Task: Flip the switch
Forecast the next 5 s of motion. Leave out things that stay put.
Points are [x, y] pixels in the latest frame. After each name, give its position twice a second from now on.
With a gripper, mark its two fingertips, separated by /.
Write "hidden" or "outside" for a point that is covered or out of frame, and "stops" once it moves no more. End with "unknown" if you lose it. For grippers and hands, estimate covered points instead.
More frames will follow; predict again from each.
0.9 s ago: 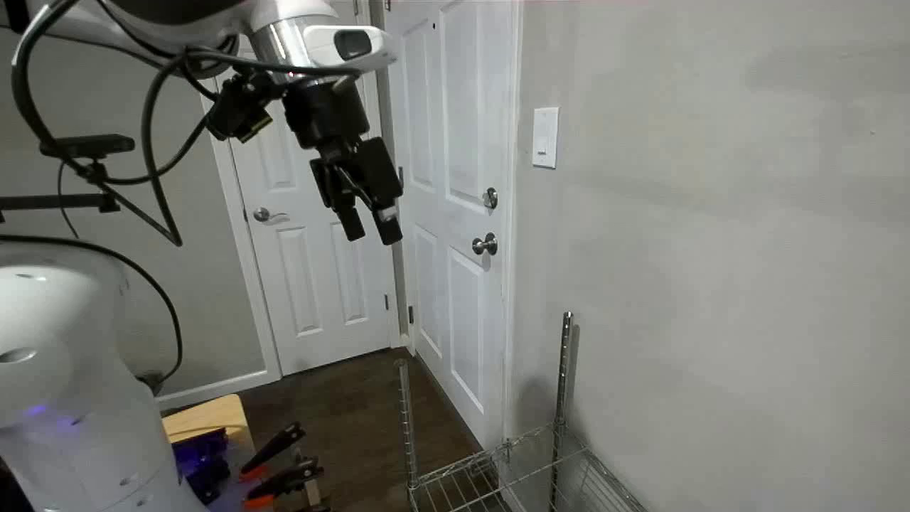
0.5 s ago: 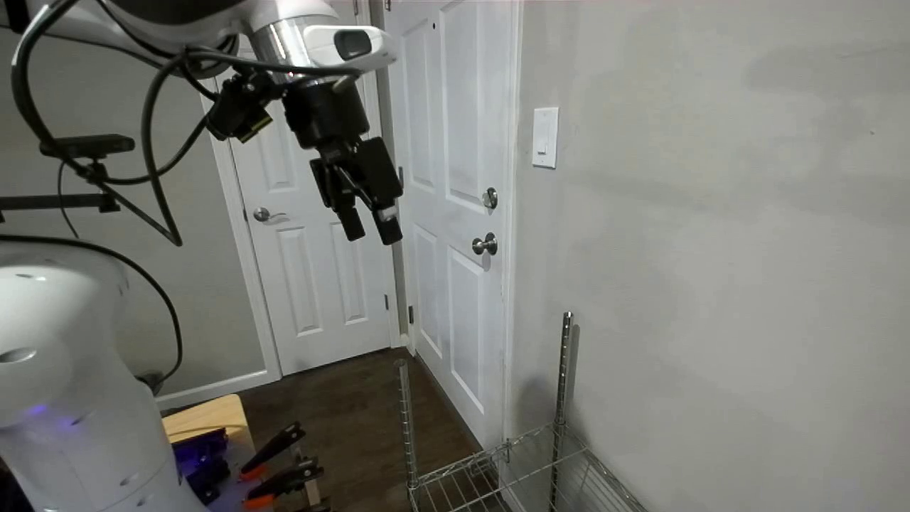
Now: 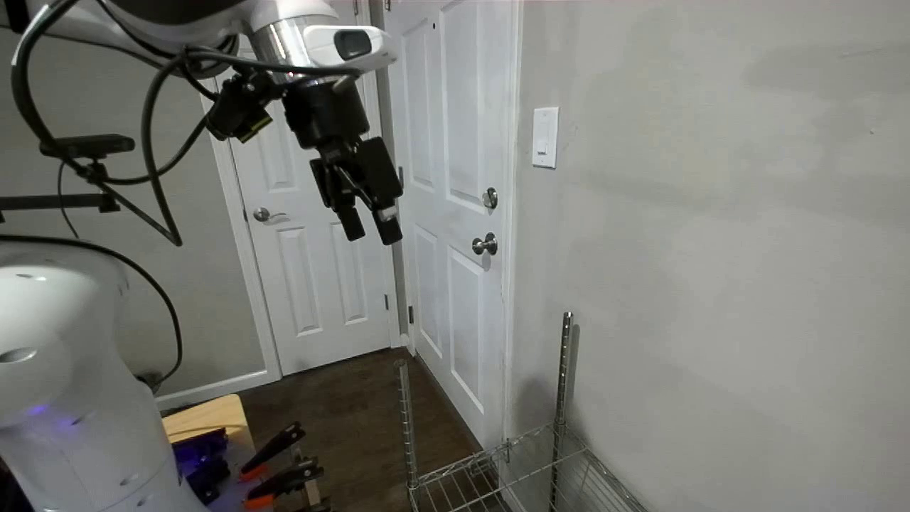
gripper: [392, 243]/[361, 240] [397, 242]/[365, 239] [436, 233]/[404, 235] [457, 222]/[444, 224] [481, 207]/[480, 207] [502, 181]/[500, 181] [505, 159]/[504, 160] [511, 150]/[509, 150] [518, 151]/[517, 152] [532, 153]/[531, 154] [541, 149]/[540, 149]

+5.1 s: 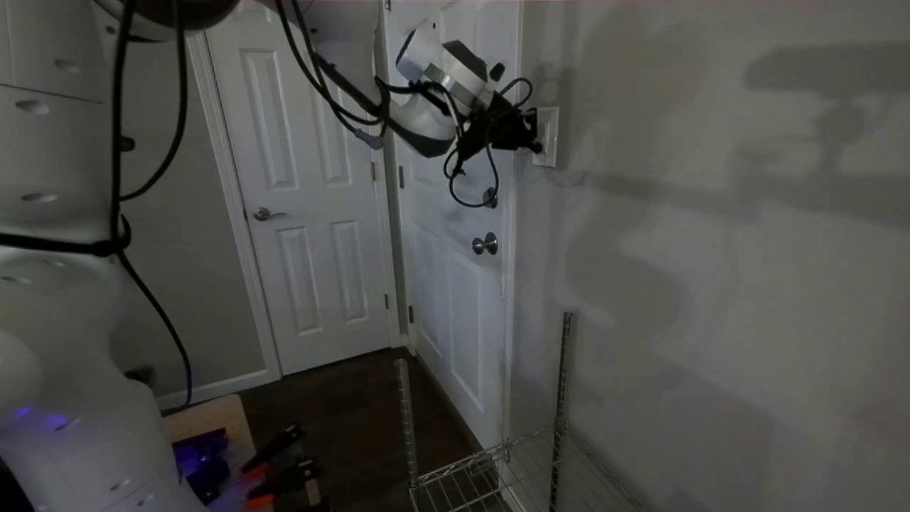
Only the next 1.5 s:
gripper: [541, 149]/[540, 149] [533, 157]/[532, 157] [513, 161]/[512, 162] [511, 161]/[510, 162]

